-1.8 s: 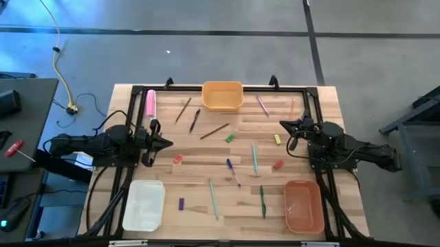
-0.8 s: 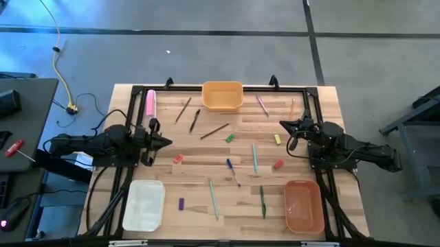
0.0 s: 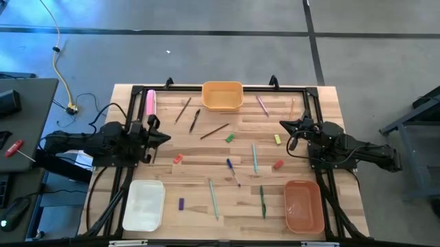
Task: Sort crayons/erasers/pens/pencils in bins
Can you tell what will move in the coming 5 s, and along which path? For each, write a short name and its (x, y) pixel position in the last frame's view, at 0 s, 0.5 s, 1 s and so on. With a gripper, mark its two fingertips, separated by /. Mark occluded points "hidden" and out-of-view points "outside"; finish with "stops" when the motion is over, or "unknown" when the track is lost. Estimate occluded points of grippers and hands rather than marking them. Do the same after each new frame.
brown pencil: (214, 131) (214, 131) (214, 131) (214, 131) (214, 131) (214, 131) (215, 131) (215, 133) (217, 131) (222, 113) (224, 91)
robot's left gripper: (171, 137)/(171, 137) (191, 131)/(191, 131) (205, 130)/(205, 130) (210, 130)/(211, 133) (210, 130)/(212, 133) (210, 131)/(211, 134) (209, 135)/(210, 136) (210, 136)/(210, 136) (212, 133)/(212, 134) (218, 118)/(218, 119) (221, 90)/(221, 90)

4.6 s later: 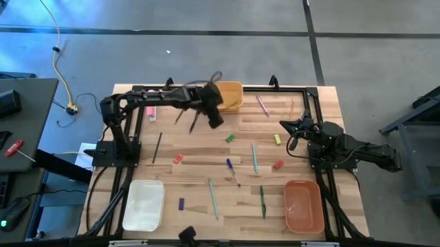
brown pencil: (223, 109) (224, 86) (225, 90) (226, 91) (224, 96) (222, 102) stops
robot's left gripper: (219, 111)/(219, 111) (221, 90)/(221, 90) (221, 92)/(222, 93) (223, 94)/(224, 94) (224, 97)/(224, 97) (223, 94)/(224, 96) (221, 87)/(221, 87) (212, 93)/(212, 93) (208, 115)/(208, 115) (204, 129)/(204, 129) (201, 135)/(201, 135)
robot's right gripper: (280, 122)/(280, 122) (280, 122)/(280, 122) (280, 122)/(280, 122) (280, 122)/(280, 122) (280, 122)/(280, 122) (280, 122)/(280, 122) (280, 122)/(280, 122) (280, 122)/(280, 122) (280, 122)/(280, 122) (280, 122)/(280, 122) (285, 113)/(285, 113)

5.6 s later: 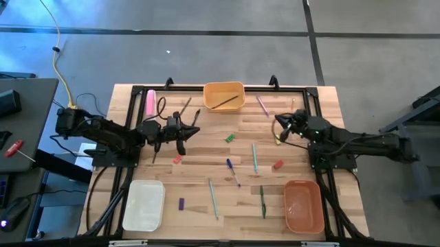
pink pen: (263, 106) (263, 106) (263, 106) (263, 106) (263, 106) (263, 106) (264, 106) (265, 106) (268, 114) (275, 136) (282, 158)
robot's left gripper: (200, 128)/(200, 129) (199, 123)/(199, 124) (198, 118)/(198, 118) (197, 116)/(197, 116) (197, 116)/(197, 116) (197, 115)/(197, 115) stops
robot's right gripper: (275, 116)/(275, 116) (269, 109)/(269, 109) (265, 111)/(265, 110) (263, 112)/(268, 110) (266, 112)/(268, 111) (265, 113)/(270, 111) (263, 115)/(269, 112) (266, 115)/(269, 114) (265, 118)/(267, 118) (267, 139)/(268, 139) (284, 168)/(285, 168)

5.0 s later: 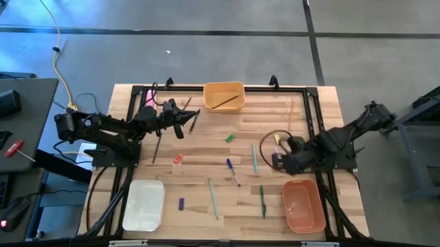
pink pen: (282, 158) hidden hidden hidden hidden (292, 201) stops
robot's left gripper: (196, 112)/(196, 112) (195, 112)/(195, 112) (195, 112)/(195, 112) (195, 112)/(195, 112) (196, 115)/(196, 115) (197, 122)/(197, 122) (198, 125)/(198, 125) (186, 147)/(186, 147) (176, 154)/(180, 159) (173, 159)/(177, 163) (173, 162)/(174, 164)
robot's right gripper: (284, 168)/(285, 168) (303, 206)/(305, 206) (299, 208)/(300, 208) (297, 210)/(302, 209) (283, 195)/(284, 194) (246, 150)/(246, 150) (236, 124)/(236, 124) (238, 128)/(238, 128) (237, 134)/(237, 134) stops

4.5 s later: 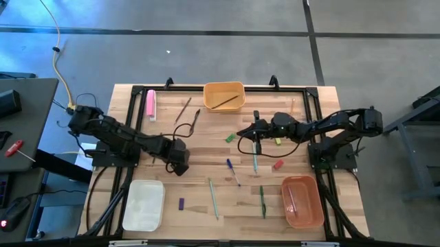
robot's left gripper: (173, 159)/(177, 163) (173, 162)/(174, 164) (174, 164)/(175, 167) (168, 179)/(168, 182) (144, 202)/(145, 205) (145, 197)/(146, 199) (142, 198)/(143, 202) (137, 203)/(137, 209) (173, 172)/(173, 172) (204, 158)/(204, 159) (207, 130)/(207, 130)

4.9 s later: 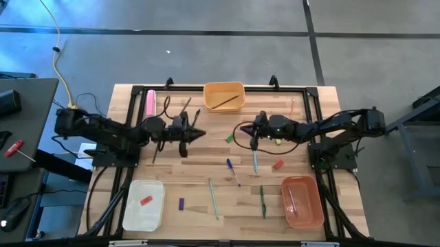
orange pencil: (291, 115) (291, 115) (291, 115) (291, 115) (290, 114) (289, 114) (278, 111) (260, 108) (247, 116) (244, 120) (245, 120)
robot's left gripper: (206, 133)/(206, 133) (209, 125)/(209, 125) (210, 127)/(210, 127) (210, 128)/(210, 128) (210, 128)/(210, 128) (209, 125)/(209, 125) (208, 124)/(208, 124) (221, 128)/(221, 131) (244, 126)/(243, 130) (245, 124)/(244, 129) (244, 119)/(243, 123)
robot's right gripper: (240, 129)/(240, 129) (252, 137)/(254, 136) (279, 127)/(286, 125) (287, 121)/(292, 122) (288, 122)/(293, 123) (290, 124)/(293, 124) (280, 121)/(281, 121) (259, 121)/(259, 121) (247, 128)/(247, 128) stops

